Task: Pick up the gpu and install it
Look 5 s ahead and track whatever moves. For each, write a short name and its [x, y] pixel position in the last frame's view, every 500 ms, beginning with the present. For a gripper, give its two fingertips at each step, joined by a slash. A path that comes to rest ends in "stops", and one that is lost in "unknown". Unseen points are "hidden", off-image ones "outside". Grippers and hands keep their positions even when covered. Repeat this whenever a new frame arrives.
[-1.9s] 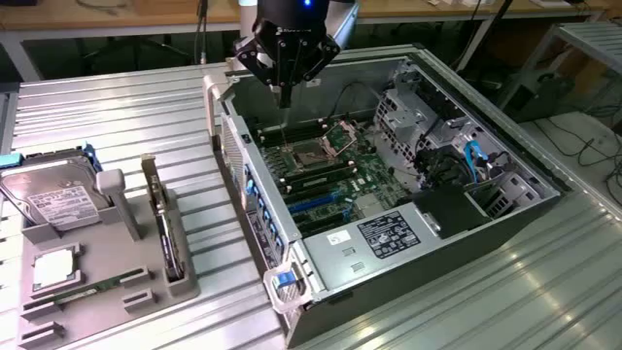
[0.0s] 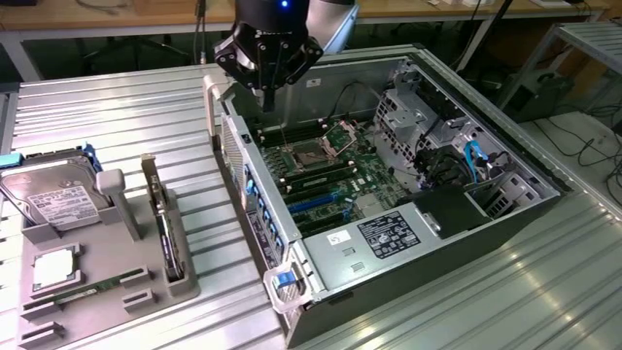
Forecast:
gripper: [268, 107]/[267, 107] [264, 110]/[264, 110] [259, 112]/[259, 112] [253, 114]/[253, 114] [247, 115]/[247, 115] [242, 117]/[241, 117] [235, 119]/[235, 119] [228, 120]/[228, 120] [218, 124]/[217, 124] [208, 127]/[208, 128] [200, 131]/[200, 131]

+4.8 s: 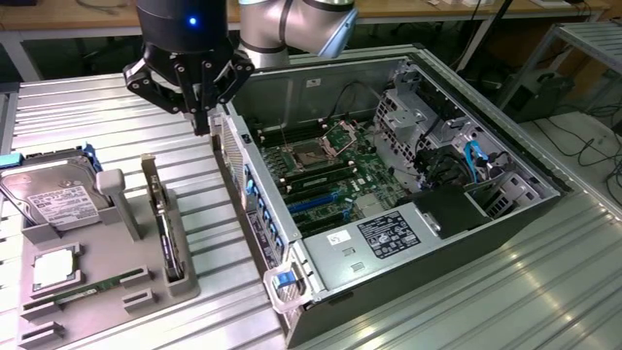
gripper: [203, 129]/[203, 130] [195, 133]/[194, 133] [185, 136]/[184, 137] [174, 140]/[173, 140] [163, 143]/[163, 143] [153, 147]/[152, 147] [142, 150]/[142, 151] [136, 153]/[135, 153] stops

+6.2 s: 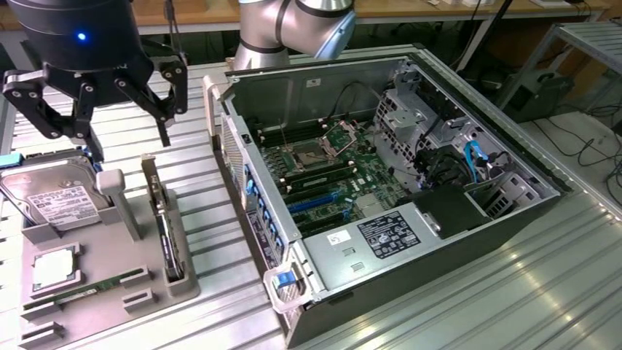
gripper: [163, 142]/[103, 155] [164, 146]/[106, 160] [166, 152]/[110, 166] [168, 159]/[113, 173] [169, 163]/[114, 178] [170, 167]/[116, 181] [171, 171]/[117, 186] [173, 176]/[118, 191] [173, 179]/[119, 194] [175, 183]/[121, 198] [176, 188]/[124, 203]

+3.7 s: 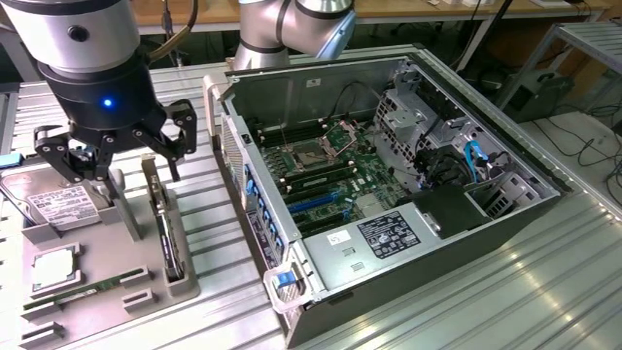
gripper: [173, 177]/[119, 193] [174, 180]/[120, 196] [175, 185]/[123, 201] [176, 190]/[125, 205] [177, 194]/[127, 209] [179, 199]/[129, 214] [180, 205]/[131, 220] [181, 209]/[133, 224] [182, 213]/[135, 227] [183, 216]/[137, 231] [184, 219]/[138, 233]

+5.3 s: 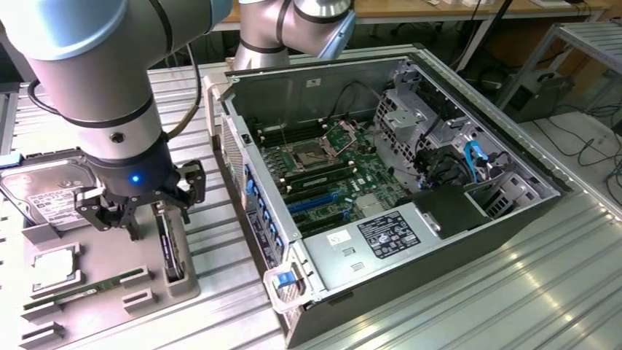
gripper: [184, 220]/[139, 234] [186, 222]/[141, 237] [187, 226]/[143, 240] [188, 229]/[144, 243] [188, 229]/[145, 244] [186, 233]/[148, 246] [187, 235]/[149, 248] [184, 237]/[152, 246] stops

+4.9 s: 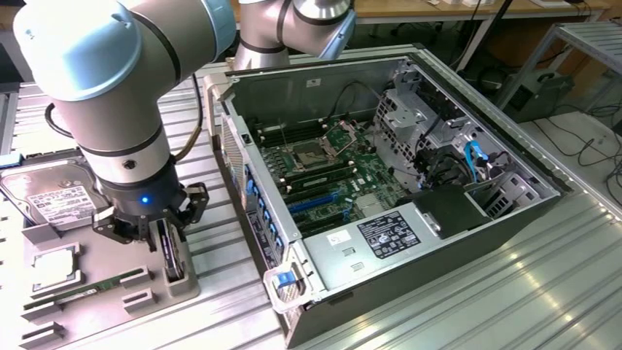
slim graphics card with metal bracket: [164, 229] [164, 229] [164, 229] [164, 229] [164, 229] [164, 229] [163, 227] [162, 225] [161, 221] [160, 217] [158, 212]
gripper: [181, 237]/[155, 246] [179, 239]/[159, 245] [177, 239]/[163, 244] [177, 239]/[164, 244] [177, 239]/[164, 244] [177, 239]/[164, 243] [176, 236]/[163, 240] [175, 234]/[162, 239] [174, 231]/[161, 236] [173, 227]/[159, 232] [172, 224]/[158, 228]

